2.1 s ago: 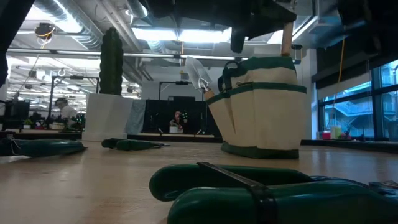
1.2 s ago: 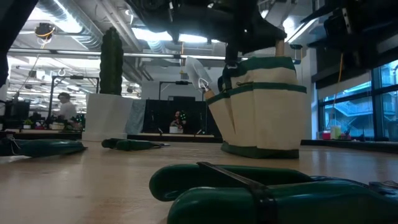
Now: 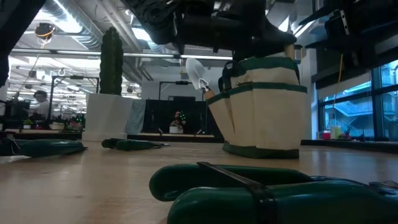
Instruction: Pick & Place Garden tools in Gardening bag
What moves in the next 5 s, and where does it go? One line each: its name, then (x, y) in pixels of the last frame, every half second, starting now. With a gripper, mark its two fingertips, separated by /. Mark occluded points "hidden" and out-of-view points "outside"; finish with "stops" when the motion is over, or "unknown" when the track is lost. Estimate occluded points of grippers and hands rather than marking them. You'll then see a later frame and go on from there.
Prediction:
narrow garden tool with wooden handle: (289, 41) (289, 46) (288, 42) (287, 36) (288, 39) (286, 48) (290, 63) (293, 69) (290, 70) (287, 68) (279, 65)
robot's left gripper: (292, 44)/(294, 40) (290, 52)/(293, 48) (295, 42)/(298, 38) (290, 39)/(292, 35) (289, 42)/(292, 38) (287, 53)/(291, 49) (295, 61)/(299, 57) (296, 68)/(300, 64) (294, 76)/(299, 70) (289, 68)/(294, 64) (287, 68)/(290, 65)
robot's right gripper: (299, 26)/(305, 47) (299, 25)/(305, 47) (299, 21)/(304, 44) (310, 30)/(316, 51) (312, 39)/(318, 57) (307, 44)/(314, 61) (303, 43)/(309, 61) (294, 43)/(300, 61) (290, 40)/(295, 58) stops

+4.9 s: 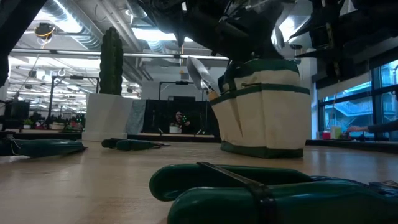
cream canvas gardening bag with green trim: (262, 109) (262, 109) (261, 109) (259, 110) (257, 110) (254, 111) stops
narrow garden tool with wooden handle: (279, 65) (279, 65) (276, 68) (275, 74) (273, 81) stops
robot's left gripper: (285, 71)/(289, 68) (287, 68)/(291, 64) (284, 70)/(287, 67) (281, 73)/(284, 70) (280, 82)/(284, 79) (276, 91)/(280, 88) (279, 85)/(282, 82) (275, 92)/(279, 89) stops
robot's right gripper: (290, 39)/(295, 57) (290, 39)/(295, 58) (291, 42)/(296, 60) (292, 42)/(297, 61) (294, 43)/(298, 62) (292, 39)/(296, 58) (285, 20)/(287, 39) (274, 12)/(275, 31) (277, 13)/(278, 21) (270, 27)/(270, 27) (266, 29)/(266, 29)

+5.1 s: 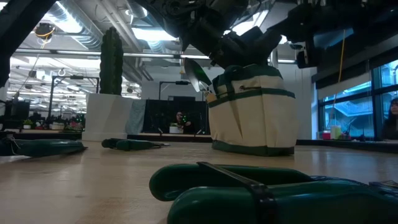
cream canvas gardening bag with green trim: (252, 111) (252, 111) (252, 111) (253, 111) (254, 110) (254, 110) (255, 110) (255, 110) (253, 110) (255, 110) (261, 110)
robot's left gripper: (276, 91)/(280, 89) (275, 92)/(281, 88) (274, 93)/(282, 89) (275, 94)/(282, 90) (276, 93)/(283, 89) (276, 87)/(286, 81) (276, 76)/(286, 70) (277, 72)/(282, 69) (276, 72)/(276, 71) (278, 67)/(278, 67) (282, 60)/(282, 60)
robot's right gripper: (267, 31)/(267, 31) (266, 44)/(266, 44) (264, 31)/(264, 31) (263, 39)/(263, 39) (263, 40)/(263, 40) (262, 32)/(262, 32) (269, 36)/(269, 36) (267, 34)/(267, 34) (268, 34)/(268, 34) (267, 35)/(267, 35) (271, 26)/(271, 26)

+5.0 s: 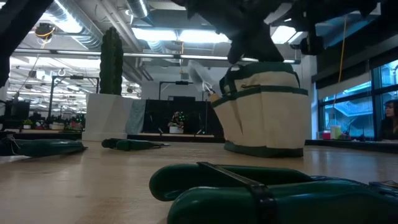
cream canvas gardening bag with green trim: (261, 110) (250, 110) (238, 108) (245, 108) (243, 108) (243, 108) (243, 108) (243, 108) (245, 108) (246, 107) (248, 107)
wide trowel with wooden handle: (210, 93) (200, 93) (187, 91) (195, 92) (192, 93) (192, 93) (192, 93) (192, 93) (193, 93) stops
robot's left gripper: (282, 60)/(282, 60) (273, 71)/(273, 71) (270, 66)/(270, 66) (279, 76)/(279, 76) (278, 84)/(278, 84) (276, 85)/(277, 84) (277, 85)/(280, 82) (277, 85)/(280, 82) (277, 85)/(281, 82) (278, 84)/(282, 81) (268, 69)/(272, 65)
robot's right gripper: (271, 26)/(271, 26) (291, 49)/(291, 49) (295, 56)/(295, 56) (294, 56)/(294, 56) (295, 56)/(295, 56) (295, 41)/(296, 43) (285, 48)/(289, 65) (278, 45)/(277, 61) (267, 56)/(266, 66) (268, 65)/(268, 66) (271, 70)/(271, 70)

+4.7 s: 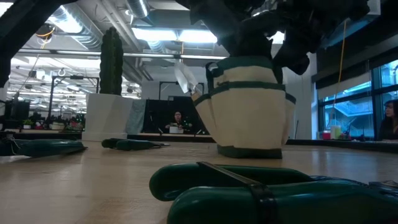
cream canvas gardening bag with green trim: (246, 107) (249, 106) (251, 107) (250, 106) (256, 105) (269, 104) (273, 103) (278, 102) (269, 105) (252, 107) (250, 107)
wide trowel with wooden handle: (195, 94) (197, 94) (196, 93) (194, 94) (199, 95) (228, 87) (272, 70) (297, 63) (285, 71) (270, 77) (269, 79)
robot's left gripper: (275, 86)/(279, 83) (256, 51)/(260, 46) (233, 37)/(240, 33) (228, 37)/(235, 34) (228, 36)/(235, 33) (232, 34)/(238, 30) (230, 36)/(236, 31) (228, 38)/(234, 33) (227, 38)/(234, 34) (225, 40)/(231, 36) (225, 40)/(231, 36)
robot's right gripper: (270, 69)/(270, 69) (272, 68)/(272, 68) (274, 69)/(274, 69) (285, 77)/(285, 77) (284, 57)/(284, 57) (292, 32)/(292, 32) (308, 39)/(308, 39) (291, 36)/(291, 36) (279, 50)/(279, 50) (266, 42)/(266, 42) (261, 57)/(261, 58)

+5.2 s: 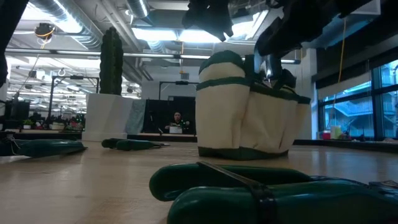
robot's left gripper: (225, 40)/(231, 36) (225, 40)/(231, 36) (225, 38)/(230, 33) (204, 9)/(205, 4) outside (181, 55)/(183, 54) (155, 75)/(158, 74) (129, 87)/(131, 87) (166, 96)/(167, 95) (156, 91)/(157, 90) (148, 94)/(151, 89)
robot's right gripper: (261, 55)/(259, 57) (250, 33)/(246, 41) outside outside outside outside outside outside outside outside outside

